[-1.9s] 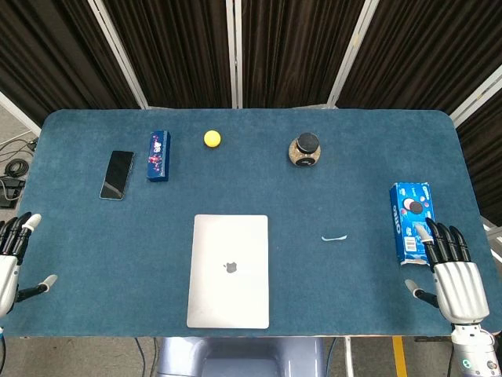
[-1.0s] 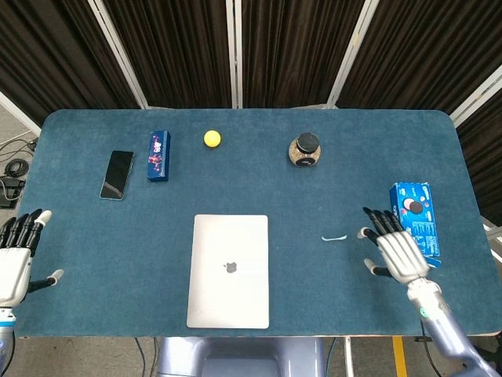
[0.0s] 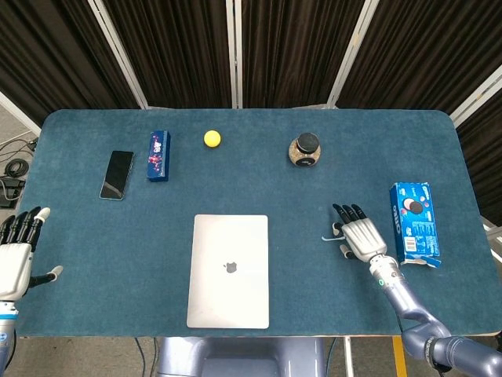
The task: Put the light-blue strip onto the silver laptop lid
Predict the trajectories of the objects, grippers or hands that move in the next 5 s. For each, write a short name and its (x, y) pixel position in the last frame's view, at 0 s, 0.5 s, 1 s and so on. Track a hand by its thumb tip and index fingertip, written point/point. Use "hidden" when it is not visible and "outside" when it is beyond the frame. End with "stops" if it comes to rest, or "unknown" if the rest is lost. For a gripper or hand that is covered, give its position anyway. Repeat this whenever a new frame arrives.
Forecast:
light-blue strip: (334, 238) (334, 238) (333, 238) (308, 235) (256, 239) (222, 256) (212, 274) (204, 262) stops
left robot hand: (61, 268)/(49, 209) (61, 267)/(48, 209) (61, 267)/(48, 209) (61, 267)/(47, 208) (59, 266)/(44, 206) (59, 265)/(44, 206) (59, 265)/(43, 205) (61, 266)/(47, 207) (66, 266)/(55, 207) (93, 265)/(96, 207) (147, 260)/(157, 240)
right robot hand: (342, 247)/(336, 233) (344, 242)/(339, 234) (342, 240)/(338, 234) (317, 236)/(312, 229) (261, 235)/(256, 230) (225, 250)/(218, 246) (213, 267)/(206, 263) (227, 265)/(217, 254) (310, 238)/(271, 208) (391, 259)/(383, 206) (397, 268)/(397, 212)

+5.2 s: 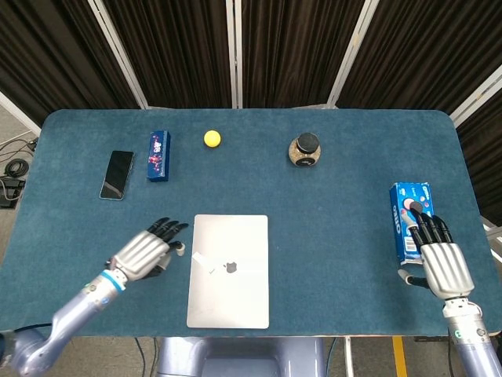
left robot hand: (168, 258)/(181, 253) (201, 267)/(208, 259) (208, 269)/(213, 264) (203, 269)/(209, 265) (206, 271)/(213, 268) stops
right robot hand: (400, 272)/(403, 215) (402, 271)/(406, 212) (402, 271)/(408, 214) (402, 271)/(409, 214) (402, 271)/(409, 213) (402, 270)/(409, 213) (403, 270)/(410, 213) stops

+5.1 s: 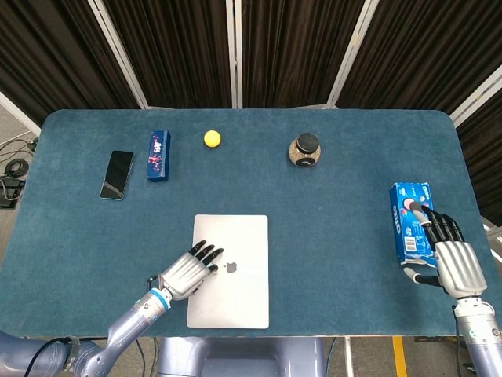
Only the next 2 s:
left robot hand: (208, 275)/(214, 271) (209, 273)/(215, 268) (210, 273)/(217, 269) (203, 266)/(213, 255) (191, 256)/(206, 234)

